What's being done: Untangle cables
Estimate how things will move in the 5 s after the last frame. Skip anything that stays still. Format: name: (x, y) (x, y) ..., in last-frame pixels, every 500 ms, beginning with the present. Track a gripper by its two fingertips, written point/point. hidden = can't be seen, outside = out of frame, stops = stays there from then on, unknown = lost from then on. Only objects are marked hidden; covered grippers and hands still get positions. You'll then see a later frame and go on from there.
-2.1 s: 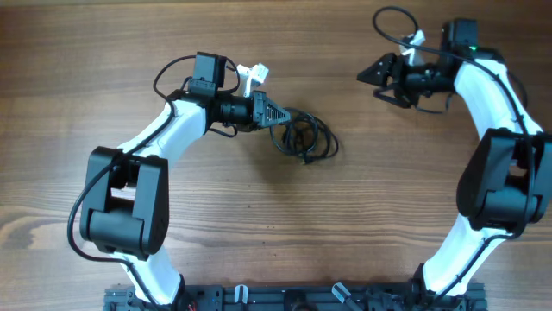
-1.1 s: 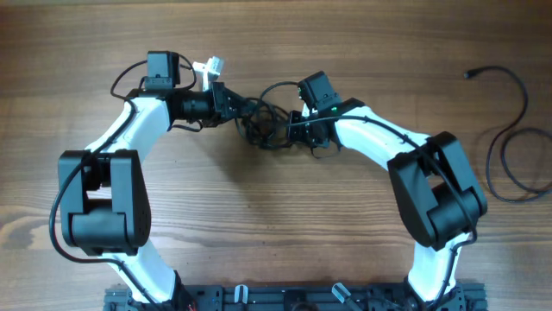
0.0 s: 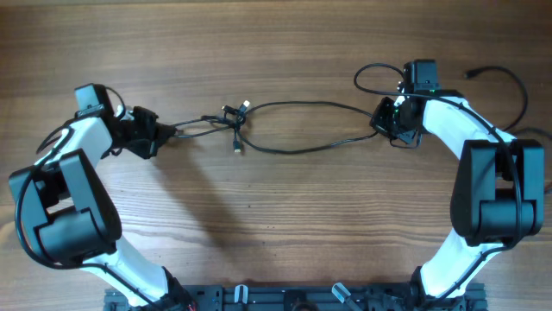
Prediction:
thick black cable: (300, 126) (306, 130) (292, 134) (267, 136) (267, 136) (267, 136) (267, 135) (271, 138) (280, 136) stops
robot's left gripper: (176, 130)/(176, 130) (162, 146)/(162, 146) (164, 142)/(164, 141) (196, 127)/(197, 125) stops
robot's right gripper: (377, 128)/(377, 128) (393, 137)/(393, 138) (378, 118)/(398, 134) (326, 119)/(349, 125) (237, 140)/(258, 134) (201, 159)/(213, 151) (215, 155)/(219, 153) (224, 125)/(224, 125) (320, 130)/(320, 130) (366, 138)/(384, 141) (326, 95)/(356, 98)

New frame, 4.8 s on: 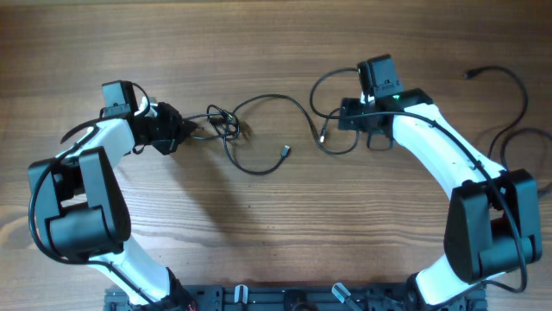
thick black cable: (285, 133) (280, 137) (273, 141) (271, 142) (270, 142) (301, 137) (333, 136) (324, 136) (296, 133) (274, 131) (274, 131)
robot's left gripper: (196, 126)/(197, 125) (196, 126)/(197, 125) (196, 126)/(197, 125) (196, 126)/(197, 125) (196, 126)/(197, 125) (196, 126)/(197, 125) (196, 126)/(197, 125) (196, 126)/(197, 125) (200, 121)/(204, 111) (199, 123)/(211, 97) (219, 106)/(229, 100)
robot's right gripper: (343, 116)/(372, 118) (292, 90)/(320, 88) (262, 108)/(284, 104) (239, 97)/(255, 105) (234, 114)/(255, 125) (309, 92)/(327, 114) (367, 104)/(379, 131) (334, 97)/(360, 119) (265, 101)/(294, 111) (266, 101)/(295, 111) (278, 102)/(307, 114)

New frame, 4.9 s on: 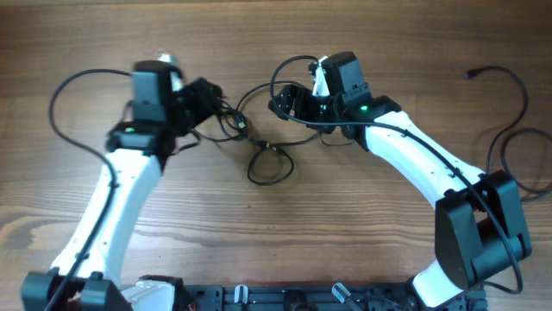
thick black cable: (274, 131) (274, 131) (274, 133) (274, 134) (275, 135) (280, 138) (280, 138) (280, 138) (278, 136) (290, 135) (313, 136)
thin black cable: (223, 123) (223, 124) (226, 126) (230, 127) (234, 128) (241, 126) (241, 126) (241, 125) (241, 122) (236, 122) (228, 124)
robot's left gripper: (204, 104)/(222, 92) (224, 134)/(231, 131) (221, 129)/(231, 123) (227, 132)/(230, 130) (240, 127)/(240, 127) (245, 127)/(245, 127) (246, 125)/(246, 125) (246, 125)/(246, 125) (245, 125)/(246, 125) (238, 125)/(238, 125) (226, 125)/(226, 125)
robot's right gripper: (272, 105)/(301, 116) (281, 100)/(311, 114) (281, 100)/(311, 114) (281, 100)/(311, 114) (275, 103)/(304, 117) (259, 101)/(280, 111) (254, 100)/(261, 103) (253, 101)/(259, 104) (255, 102)/(256, 102) (288, 92)/(288, 92) (327, 109)/(327, 109)

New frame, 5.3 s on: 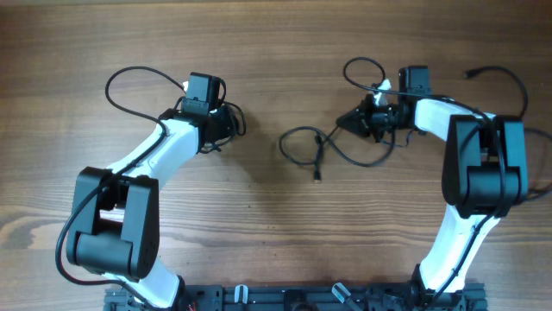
thick black cable: (335, 145) (367, 162) (427, 155) (448, 121) (457, 112) (457, 107) stops
thin black cable: (226, 124) (226, 124) (228, 124) (228, 124) (228, 124) (228, 124) (243, 122) (258, 120) (267, 122) stops
robot's left gripper: (221, 126)/(222, 125) (221, 125)/(224, 124) (224, 125)/(226, 124) (224, 125)/(227, 124) (226, 125)/(228, 124) (226, 125)/(228, 124) (248, 122)/(248, 122) (259, 122)/(259, 122) (267, 125)/(267, 125) (271, 127)/(271, 127) (271, 127)/(271, 127)
robot's right gripper: (340, 123)/(340, 123) (368, 136)/(368, 137) (436, 121)/(437, 121) (449, 88)/(450, 88) (450, 86)/(450, 86) (427, 89)/(462, 95) (372, 94)/(399, 108) (304, 120)/(329, 125) (278, 121)/(290, 119) (286, 100)/(286, 100) (281, 107)/(283, 107)

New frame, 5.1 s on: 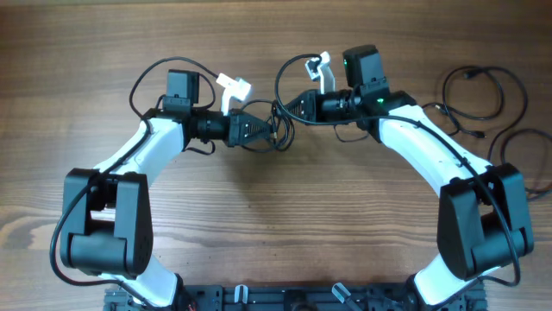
thin black cable: (270, 125) (266, 125) (262, 125) (258, 124) (260, 125) (261, 125) (263, 125) (264, 126) (241, 126) (255, 126) (262, 126)
robot's left gripper: (271, 128)/(271, 128) (272, 126)/(272, 126) (265, 123)/(265, 123) (260, 122)/(261, 122) (263, 122)/(263, 122) (265, 123)/(265, 123) (269, 124)/(269, 124) (265, 126)/(265, 126) (238, 125)/(239, 125) (263, 124)/(263, 124) (267, 125)/(267, 125)
robot's right gripper: (282, 113)/(284, 113) (275, 137)/(280, 138) (273, 134)/(286, 134) (275, 131)/(287, 130) (278, 120)/(286, 121) (278, 121)/(280, 121) (280, 124)/(284, 125) (282, 126)/(283, 126) (282, 130)/(287, 130) (273, 125)/(282, 125) (283, 122)/(284, 122)

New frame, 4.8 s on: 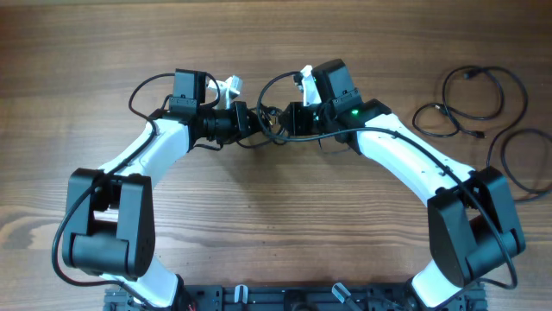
thin black cable: (263, 125) (260, 126) (258, 127) (255, 128) (242, 125) (232, 123) (233, 123) (235, 124) (248, 127) (260, 128) (267, 128)
robot's left gripper: (266, 125)/(266, 125) (267, 125)/(267, 125) (264, 126)/(264, 126) (250, 127)/(250, 127) (209, 134)/(231, 114) (222, 129)/(245, 113) (216, 114)/(216, 114) (211, 121)/(211, 121) (265, 128)/(265, 128) (239, 118)/(242, 117) (228, 120)/(236, 117)
robot's right gripper: (280, 120)/(285, 120) (281, 126)/(285, 126) (280, 125)/(281, 125) (282, 140)/(282, 140) (302, 139)/(302, 139) (300, 138)/(302, 139) (259, 139)/(259, 139) (247, 144)/(248, 144) (272, 140)/(272, 140) (274, 124)/(286, 125) (287, 134)/(287, 134)

